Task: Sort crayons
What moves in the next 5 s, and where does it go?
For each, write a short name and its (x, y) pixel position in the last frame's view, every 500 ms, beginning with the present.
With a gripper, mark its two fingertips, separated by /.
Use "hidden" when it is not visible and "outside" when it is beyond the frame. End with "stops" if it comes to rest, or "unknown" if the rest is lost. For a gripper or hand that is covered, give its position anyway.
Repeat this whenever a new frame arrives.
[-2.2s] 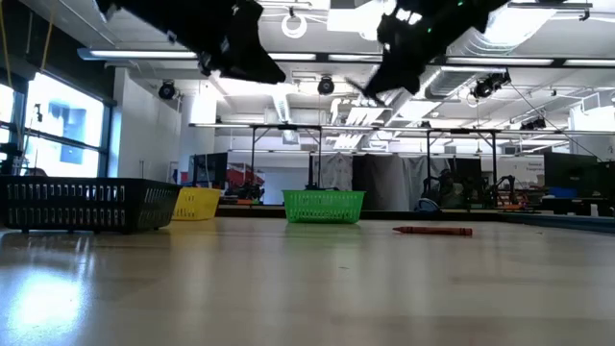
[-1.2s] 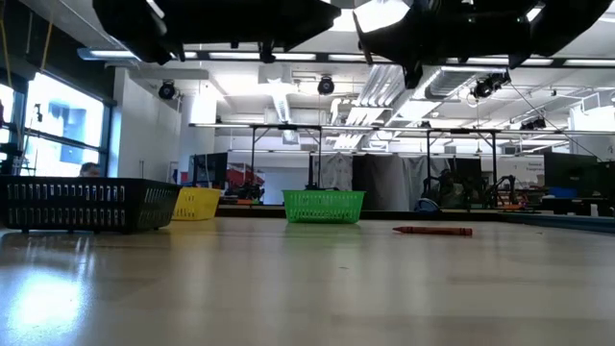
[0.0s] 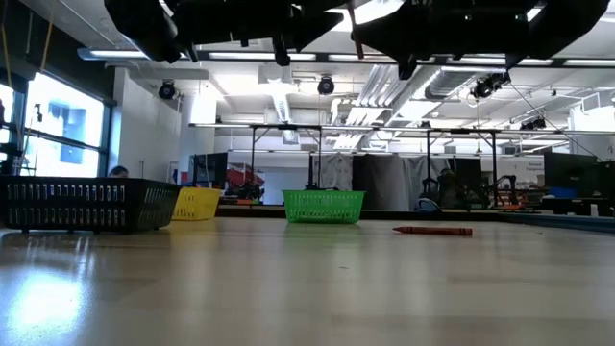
reddish-brown crayon: (355, 29) (344, 33) (333, 37) (325, 40) hidden hidden (93, 125) hidden hidden hidden hidden
robot's left gripper: (344, 16)/outside (345, 19)/(351, 1) (349, 20)/(349, 19) (349, 21)/(349, 21) (348, 27)/(348, 27) (250, 84)/(250, 84) (132, 149)/(132, 149) (119, 169)/(123, 170) (178, 116)/(185, 112) (222, 88)/(228, 80) (224, 86)/(230, 79)
robot's right gripper: (353, 33)/(353, 33) (322, 31)/(322, 31) (317, 42)/(317, 42) (325, 40)/(325, 40) (333, 45)/(333, 45) (370, 75)/(370, 75) (381, 94)/(381, 94) (416, 131)/(416, 131) (436, 171)/(438, 175) (449, 219)/(452, 220) (451, 243)/(454, 241)

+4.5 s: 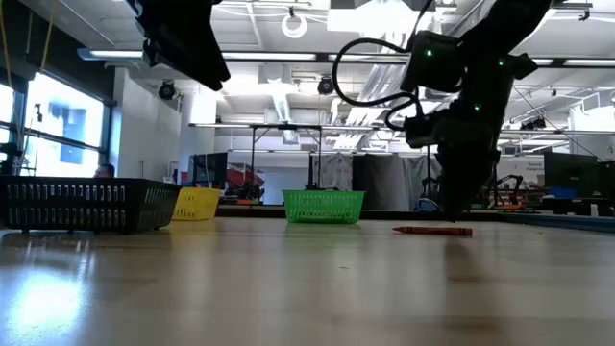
red crayon: (433, 231) (434, 230) (417, 200) (377, 129) (352, 72) (344, 31) (341, 24) (339, 16) (339, 12) (333, 13) (329, 14)
robot's left gripper: (222, 88)/(228, 80) (224, 86)/(230, 79) (224, 86)/(229, 79) (212, 108)/(218, 105) (280, 67)/(286, 58) (310, 41)/(315, 29) (327, 18)/(332, 4) (327, 20)/(332, 7) (328, 17)/(333, 2) (327, 13)/outside (327, 11)/outside
robot's right gripper: (449, 219)/(452, 220) (451, 243)/(454, 241) (435, 216)/(435, 216) (394, 127)/(394, 127) (354, 73)/(354, 73) (346, 47)/(346, 47) (338, 52)/(338, 53) (338, 31)/(338, 32) (338, 25)/(338, 25) (330, 29)/(330, 30) (328, 28)/(328, 28)

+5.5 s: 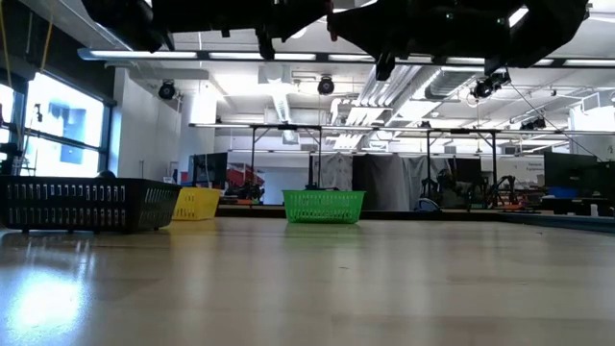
red crayon: (330, 11) (330, 12) (320, 24) (275, 63) (136, 148) (116, 179) hidden hidden hidden hidden hidden
robot's left gripper: (333, 5)/outside (334, 4)/(335, 1) (336, 7)/(336, 7) (289, 59)/(289, 59) (150, 152)/(150, 152) (130, 180)/(131, 180) (123, 183)/(129, 179) (149, 150)/(152, 141) (191, 72)/(194, 56) (203, 71)/(204, 58) (204, 71)/(205, 59)
robot's right gripper: (329, 25)/(329, 25) (329, 25)/(329, 25) (328, 34)/(328, 37) (373, 70)/(374, 85) (411, 119)/(415, 128) (410, 120)/(415, 129) (411, 121)/(416, 130) (411, 121)/(416, 130) (413, 118)/(418, 127) (431, 58)/(433, 73) (462, 83)/(462, 97)

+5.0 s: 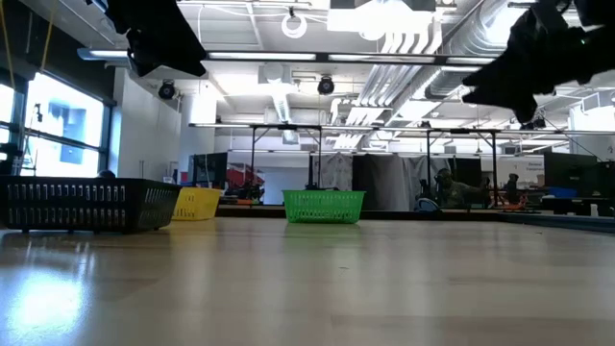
robot's left gripper: (204, 71)/(205, 59) (204, 71)/(205, 58) (204, 71)/(205, 58) (205, 71)/(205, 58) (208, 68)/(208, 55) (208, 68)/(208, 55) (208, 68)/(209, 55) (208, 67)/(209, 54) (209, 67)/(209, 54) (210, 67)/(209, 54) (237, 43)/(236, 32)
robot's right gripper: (462, 83)/(462, 97) (488, 128)/(487, 140) (487, 125)/(486, 137) (487, 127)/(486, 138) (487, 132)/(484, 137) (484, 125)/(481, 131) (483, 86)/(474, 93) (488, 66)/(475, 74) (489, 81)/(476, 91) (489, 68)/(476, 79) (489, 79)/(476, 89)

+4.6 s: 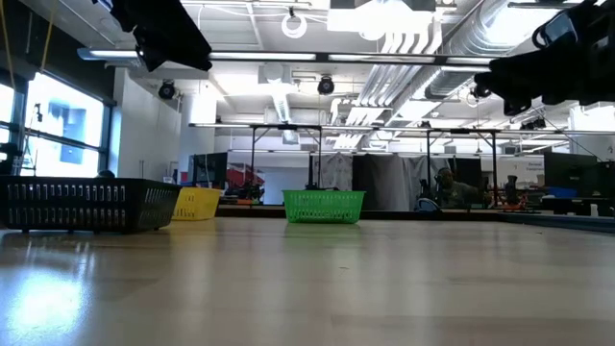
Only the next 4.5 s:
robot's left gripper: (211, 66)/(210, 54) (251, 41)/(250, 31) (242, 83)/(244, 77) (194, 69)/(192, 61) (179, 76)/(179, 69) (168, 86)/(171, 81) (150, 105)/(157, 102) (130, 115)/(138, 113) stops
robot's right gripper: (489, 69)/(476, 80) (489, 81)/(476, 92) stops

